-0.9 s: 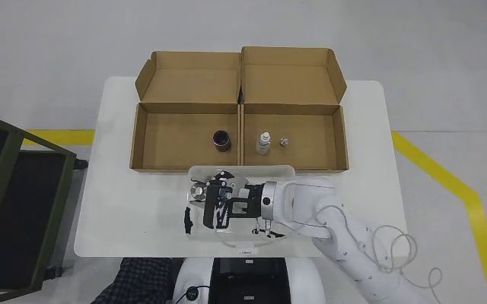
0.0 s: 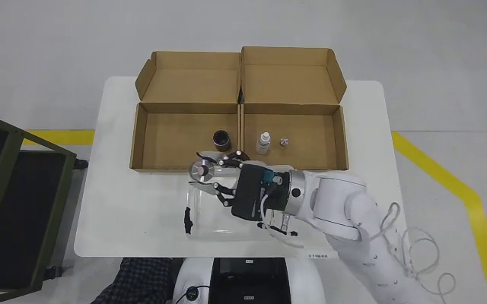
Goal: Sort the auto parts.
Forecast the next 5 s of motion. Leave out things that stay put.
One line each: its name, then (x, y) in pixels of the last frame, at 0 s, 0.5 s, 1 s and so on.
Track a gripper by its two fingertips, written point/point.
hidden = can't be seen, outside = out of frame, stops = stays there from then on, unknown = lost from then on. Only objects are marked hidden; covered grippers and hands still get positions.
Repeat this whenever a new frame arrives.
silver metal cylindrical part: (202, 170) (198, 166) (189, 165) (185, 160) hidden hidden hidden hidden hidden hidden hidden
robot's right gripper: (190, 183)/(197, 159) (189, 177)/(195, 153) (178, 175)/(183, 155) (179, 162)/(184, 145) (180, 150)/(185, 135) (183, 151)/(188, 137) (187, 152)/(191, 139) (189, 152)/(193, 139) (190, 153)/(194, 139) (181, 145)/(185, 127) (175, 144)/(183, 118)

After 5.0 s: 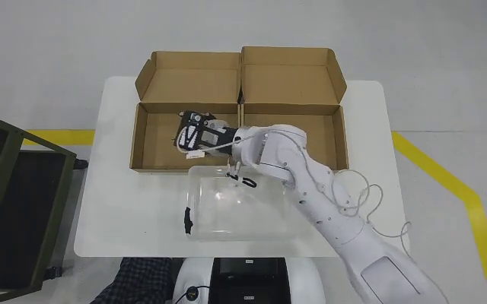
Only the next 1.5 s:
robot's right gripper: (175, 144)/(183, 118) (213, 153)/(242, 102) (252, 156)/(291, 109) (292, 161)/(339, 123)

